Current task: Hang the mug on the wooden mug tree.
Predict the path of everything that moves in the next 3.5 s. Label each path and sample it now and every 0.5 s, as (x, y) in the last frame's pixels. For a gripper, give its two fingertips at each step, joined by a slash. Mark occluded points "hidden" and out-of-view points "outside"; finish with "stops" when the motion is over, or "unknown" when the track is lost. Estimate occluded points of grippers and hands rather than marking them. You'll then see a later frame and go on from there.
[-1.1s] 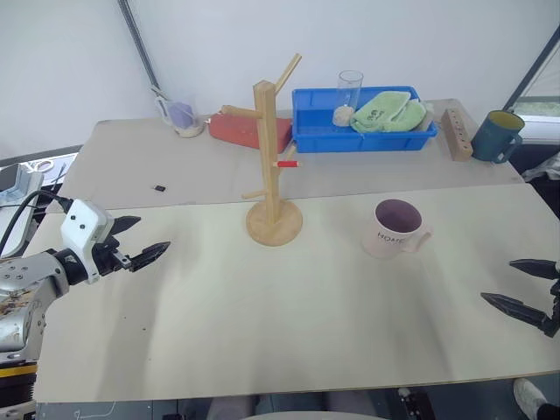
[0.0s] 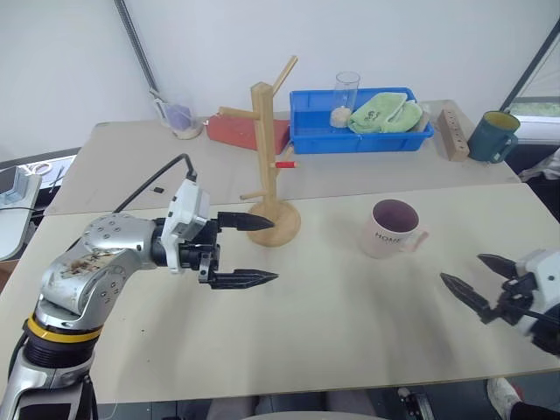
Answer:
pink HOME mug: (392, 228) (392, 228) (391, 228) (389, 229) (375, 226) (316, 196) (295, 190) (283, 189)
left gripper: (275, 225)/(279, 276) (294, 243)/(291, 296) (295, 242)/(291, 295) (291, 238)/(289, 290) (273, 225)/(276, 272) (224, 196)/(237, 236) (217, 183)/(236, 221) (222, 176)/(243, 213)
right gripper: (477, 255)/(440, 274) (454, 246)/(415, 254) (445, 238)/(408, 243) (433, 237)/(405, 241) (402, 220)/(393, 226) (334, 159)/(327, 167) (307, 151)/(301, 159) (293, 150)/(287, 157)

